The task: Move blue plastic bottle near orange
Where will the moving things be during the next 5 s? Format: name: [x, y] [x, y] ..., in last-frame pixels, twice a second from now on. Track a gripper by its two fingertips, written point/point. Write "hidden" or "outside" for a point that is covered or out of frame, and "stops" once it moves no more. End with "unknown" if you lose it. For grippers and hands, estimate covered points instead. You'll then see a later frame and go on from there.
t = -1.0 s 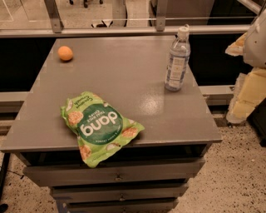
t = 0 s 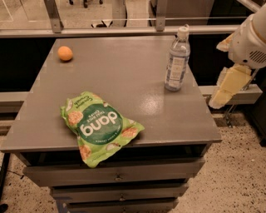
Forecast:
clear plastic water bottle with blue label: [177, 62] [177, 62] [177, 62] [177, 62] [177, 62] [179, 55] [179, 47] [174, 45] [164, 38] [140, 21] [121, 16]
robot gripper with yellow fingers: [213, 105]/[217, 47] [201, 95]/[212, 43] [190, 84]/[206, 38] [182, 75]/[201, 37] [175, 69]/[192, 41] [174, 60]/[183, 46] [175, 52]/[183, 39] [171, 50]/[179, 36] [161, 43]/[170, 31] [136, 26]/[145, 14] [117, 21]/[126, 10]

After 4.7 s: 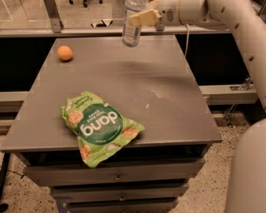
clear plastic water bottle with blue label: [133, 15] [116, 16] [102, 20] [92, 26] [88, 31] [83, 34] [80, 35] stops
robot gripper with yellow fingers: [129, 21]/[138, 9] [111, 22]/[120, 10] [98, 25]/[106, 14] [88, 30]/[96, 19] [84, 34]/[91, 23] [78, 37]/[86, 26] [75, 39]/[83, 27] [74, 40]/[82, 28] [74, 39]/[81, 27] [73, 41]/[81, 24] [74, 43]/[83, 22]

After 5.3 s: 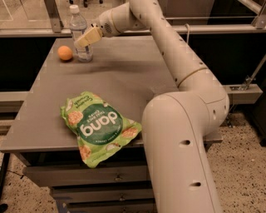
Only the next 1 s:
robot gripper with yellow fingers: [75, 44]/[85, 22] [96, 40]/[108, 19] [123, 36]/[136, 15]

